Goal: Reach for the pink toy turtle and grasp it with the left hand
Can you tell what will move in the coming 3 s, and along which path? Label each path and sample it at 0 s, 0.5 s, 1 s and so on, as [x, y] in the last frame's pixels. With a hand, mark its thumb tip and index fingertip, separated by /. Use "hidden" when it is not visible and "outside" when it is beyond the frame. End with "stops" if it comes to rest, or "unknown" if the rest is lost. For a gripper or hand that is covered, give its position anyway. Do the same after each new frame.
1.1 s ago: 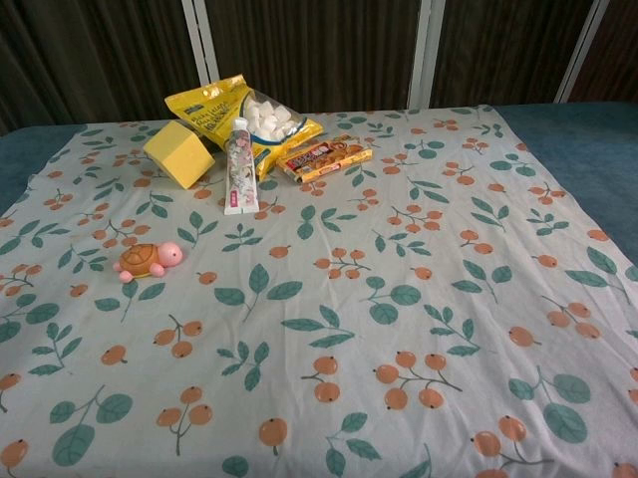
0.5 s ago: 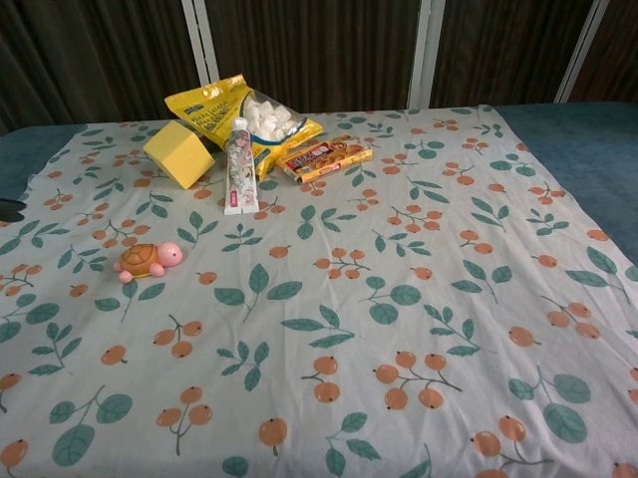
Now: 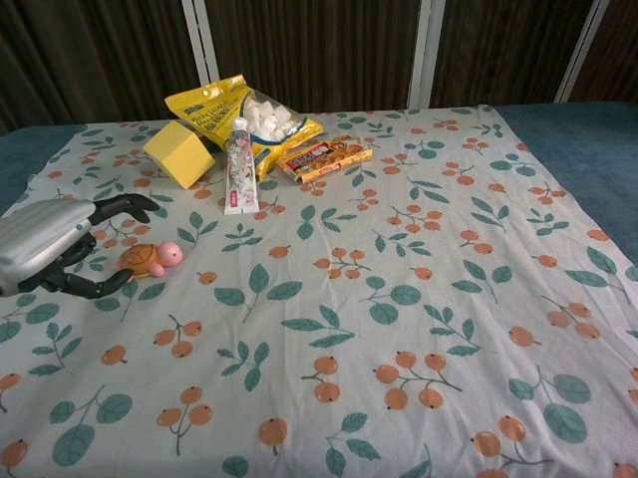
robot hand: [132, 271]/[149, 221] [137, 274]/[146, 240] [137, 271]/[128, 253] [138, 266]/[138, 239] [139, 269]/[148, 236] [138, 266]/[133, 250] [139, 260]/[129, 246]

